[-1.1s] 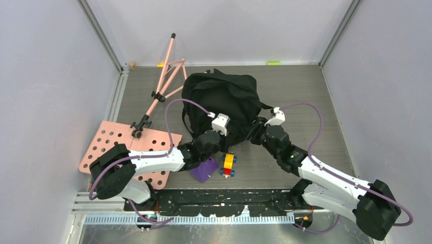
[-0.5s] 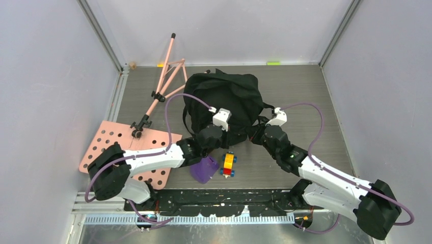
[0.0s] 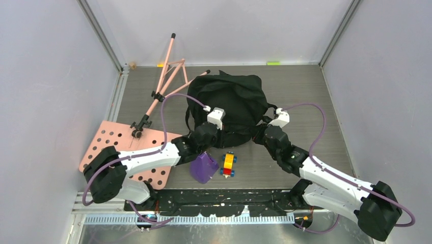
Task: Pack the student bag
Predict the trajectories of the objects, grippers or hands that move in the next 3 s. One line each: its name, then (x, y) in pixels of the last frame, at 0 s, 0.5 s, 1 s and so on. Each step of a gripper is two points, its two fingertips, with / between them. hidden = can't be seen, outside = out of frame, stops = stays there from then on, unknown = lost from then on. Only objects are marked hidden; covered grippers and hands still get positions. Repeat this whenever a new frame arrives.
robot's left gripper: (225, 134)/(226, 134) (215, 133)/(216, 133) (203, 135)/(203, 135) (198, 133)/(198, 133) (185, 131)/(201, 136) (172, 124)/(192, 128) (143, 118)/(165, 116)
robot's right gripper: (253, 128)/(253, 128) (254, 127)/(254, 128) (256, 127)/(256, 127) (256, 125)/(256, 125) (253, 121)/(268, 123) (269, 113)/(291, 115) (294, 111)/(315, 120)

